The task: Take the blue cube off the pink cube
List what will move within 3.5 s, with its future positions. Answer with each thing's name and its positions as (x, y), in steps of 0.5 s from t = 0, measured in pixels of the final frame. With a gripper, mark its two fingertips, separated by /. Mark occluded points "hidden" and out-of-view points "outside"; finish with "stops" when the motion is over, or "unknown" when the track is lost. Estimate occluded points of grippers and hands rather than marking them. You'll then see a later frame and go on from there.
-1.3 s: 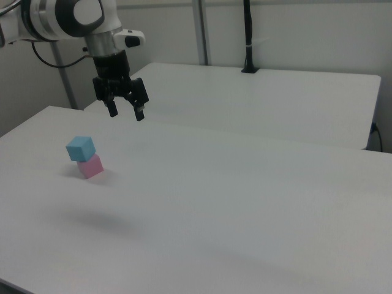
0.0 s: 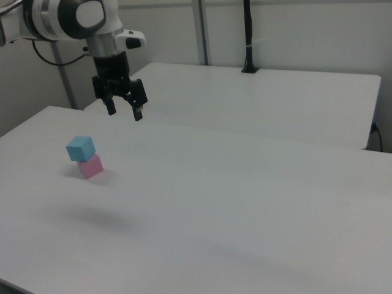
blue cube: (81, 149) (81, 149) (82, 148) (84, 148) (101, 151) (141, 163) (174, 173) (171, 174)
gripper: (140, 121)/(116, 116) (111, 130)/(88, 125) (91, 145)/(70, 141) (88, 148)/(69, 145) (100, 142)/(87, 141) (152, 154)/(139, 153) (186, 167)/(166, 163) (174, 140)/(151, 137)

